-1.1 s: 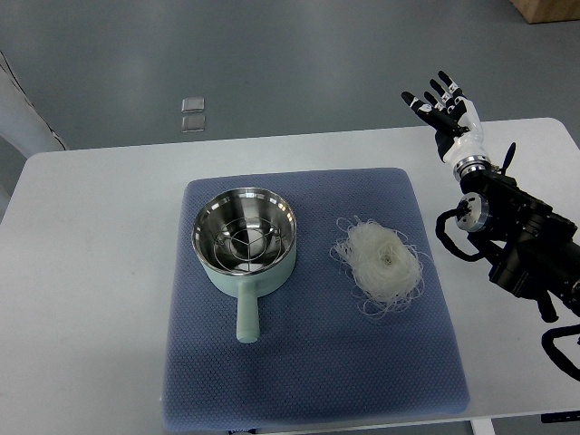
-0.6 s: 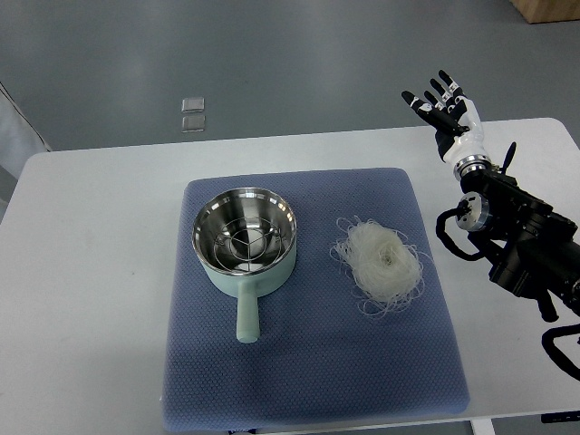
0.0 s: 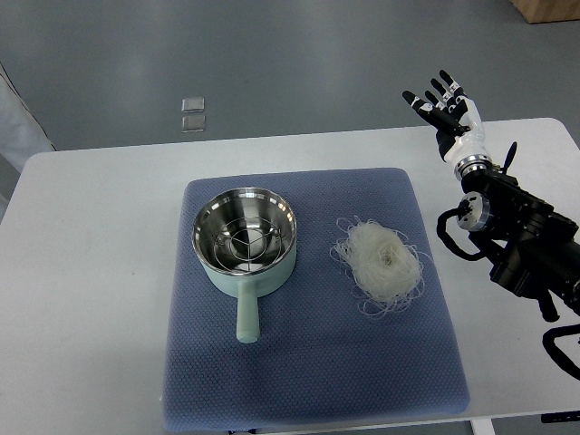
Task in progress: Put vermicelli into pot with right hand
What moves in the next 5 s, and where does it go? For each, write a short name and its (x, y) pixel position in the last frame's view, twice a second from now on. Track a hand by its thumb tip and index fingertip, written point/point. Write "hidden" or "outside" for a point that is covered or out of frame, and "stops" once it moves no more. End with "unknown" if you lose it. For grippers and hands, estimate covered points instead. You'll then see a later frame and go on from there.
right robot hand: (417, 106)/(404, 92) (416, 105)/(403, 92) (419, 96)/(405, 84) (412, 83)/(399, 71) (395, 107)/(369, 77) (371, 159)/(323, 94) (410, 217)/(341, 192) (420, 263)/(349, 242) (415, 272)/(346, 251) (409, 279)/(343, 257) (403, 282)/(342, 262)

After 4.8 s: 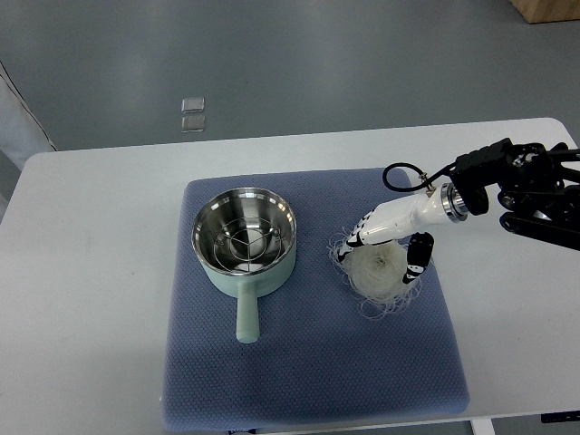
white vermicelli bundle: (378, 269) (378, 270) (377, 259) (370, 232) (352, 179) (260, 181) (246, 229) (246, 237) stops
right robot hand: (405, 282)/(340, 260) (399, 283)/(346, 265) (382, 258)/(346, 246) (366, 222)/(338, 212) (351, 167)/(321, 155) (261, 165)/(229, 154) (247, 208)/(223, 199) (262, 206)/(197, 175) (260, 186)/(190, 135) (282, 118)/(266, 48) (387, 89)/(375, 64)

